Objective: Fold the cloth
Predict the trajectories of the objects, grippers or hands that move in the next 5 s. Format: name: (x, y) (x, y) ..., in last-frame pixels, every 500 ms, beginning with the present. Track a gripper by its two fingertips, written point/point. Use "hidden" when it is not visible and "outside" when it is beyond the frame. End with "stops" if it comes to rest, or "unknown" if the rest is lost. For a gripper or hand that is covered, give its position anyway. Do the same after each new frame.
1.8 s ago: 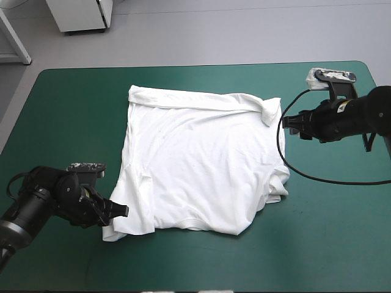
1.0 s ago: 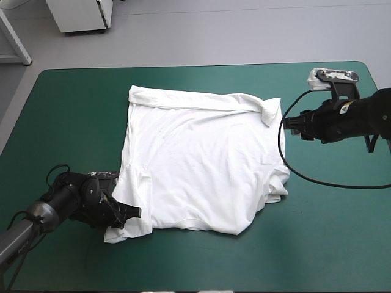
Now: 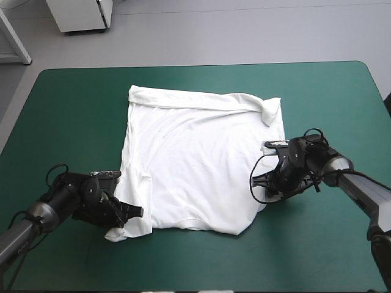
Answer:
white T-shirt: (200, 160) (200, 148) (200, 136) (202, 127) (204, 122) (210, 140) (218, 161) (222, 157) stops
left gripper: (114, 228)/(111, 227) (110, 186)/(107, 185) (107, 144)/(104, 143) outside outside outside (117, 55)/(114, 54) (151, 79)/(149, 78) (155, 91)/(149, 89) (143, 75)/(135, 64) (127, 107)/(121, 90)
right gripper: (271, 196)/(269, 193) (284, 164)/(282, 161) (296, 131)/(294, 129) outside outside outside (311, 79)/(309, 77) (287, 82)/(285, 81) (286, 88)/(277, 87) (295, 85)/(283, 81) (310, 104)/(301, 97)

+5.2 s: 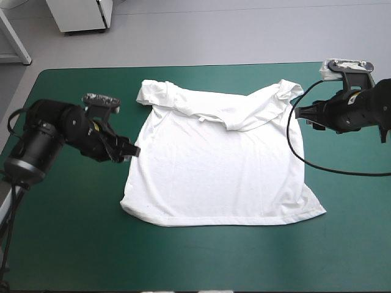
white T-shirt: (221, 159) (221, 159) (221, 159) (221, 159) (221, 159) (221, 159) (221, 159) (221, 159) (221, 138) (223, 123) (213, 112)
left gripper: (126, 161)/(119, 146) (128, 187)/(119, 174) (131, 210)/(121, 198) (133, 213)/(128, 208) (133, 212)/(130, 211) (133, 212)/(130, 211) (133, 212)/(130, 211) (133, 212)/(130, 211) (124, 160)/(121, 158) (86, 68)/(83, 66) (57, 7)/(55, 5)
right gripper: (320, 129)/(309, 121) (325, 132)/(318, 116) (330, 135)/(325, 112) (330, 137)/(325, 115) (323, 184)/(320, 168) (317, 209)/(318, 193) (315, 214)/(318, 202) (314, 214)/(315, 210) (320, 159)/(320, 156) (353, 69)/(353, 66) (379, 10)/(379, 7)

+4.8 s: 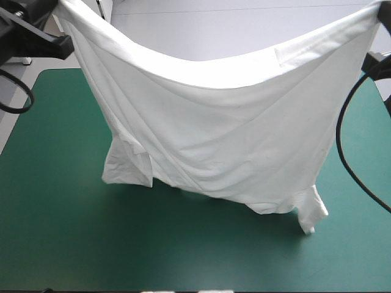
white T-shirt: (224, 116) (196, 106) (203, 75) (212, 43) (213, 47) (211, 78) (209, 107) (208, 139) (206, 167) (205, 175) (206, 177)
left gripper: (57, 7)/(55, 5) outside outside outside outside outside (132, 138)/(129, 136) (116, 202)/(113, 200) (102, 254)/(100, 252) (100, 270)/(99, 257) (95, 230)/(95, 209)
right gripper: (379, 10)/(379, 7) outside outside outside outside outside (290, 144)/(290, 141) (297, 205)/(297, 202) (310, 252)/(310, 248) (312, 262)/(310, 248) (326, 216)/(323, 193)

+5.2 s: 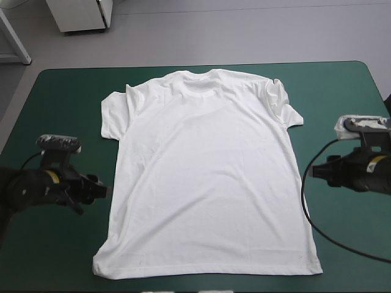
white T-shirt: (206, 178) (206, 178) (206, 178) (206, 178) (206, 178) (206, 178) (206, 178) (206, 178) (206, 177) (207, 172) (206, 141)
left gripper: (90, 201)/(92, 179) (110, 146)/(94, 132) (120, 150)/(106, 139) (127, 153)/(117, 145) (128, 153)/(125, 150) (128, 153)/(126, 151) (128, 153)/(126, 151) (128, 153)/(126, 151) (128, 152)/(125, 150) (115, 127)/(112, 125) (104, 87)/(101, 85)
right gripper: (335, 185)/(332, 162) (319, 162)/(315, 146) (320, 162)/(316, 145) (321, 162)/(316, 145) (309, 151)/(302, 135) (296, 148)/(297, 137) (283, 146)/(294, 142) (281, 147)/(291, 146) (286, 147)/(288, 146) (296, 119)/(298, 117) (306, 85)/(308, 83)

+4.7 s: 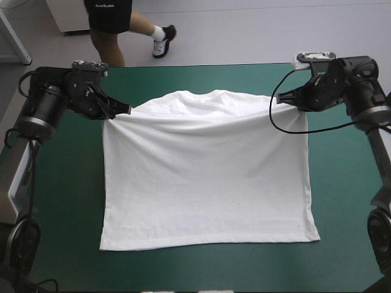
white T-shirt: (208, 170) (206, 128) (206, 89) (208, 90) (207, 136) (208, 162) (209, 172) stops
left gripper: (111, 119)/(108, 117) (100, 72)/(98, 70) (98, 34)/(95, 33) (109, 59)/(107, 58) (115, 153)/(112, 151) (114, 215)/(111, 213) (114, 233)/(110, 230) (106, 218)/(106, 204) (101, 201)/(93, 190) (100, 202)/(90, 192) (99, 202)/(92, 195)
right gripper: (299, 110)/(301, 108) (310, 72)/(312, 71) (314, 40)/(316, 38) (301, 60)/(303, 59) (293, 151)/(295, 149) (298, 210)/(300, 208) (297, 231)/(300, 228) (307, 201)/(298, 197) (314, 182)/(304, 175) (319, 179)/(309, 171) (321, 179)/(311, 171)

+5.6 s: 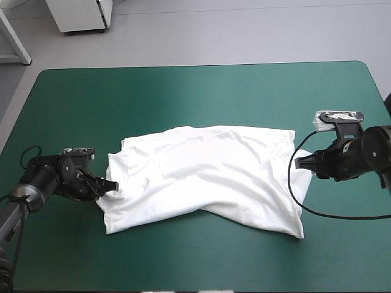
left gripper: (98, 199)/(97, 197) (128, 189)/(127, 188) (141, 194)/(137, 192) (143, 193)/(136, 190) (144, 190)/(134, 187) stops
right gripper: (323, 178)/(313, 170) (323, 178)/(313, 170) (323, 178)/(313, 170) (317, 172)/(317, 166) (310, 165)/(322, 161) (306, 163)/(320, 163) (309, 166)/(313, 165) (297, 148)/(299, 146) (273, 155)/(275, 154) (247, 166)/(251, 166) (243, 161)/(259, 162)

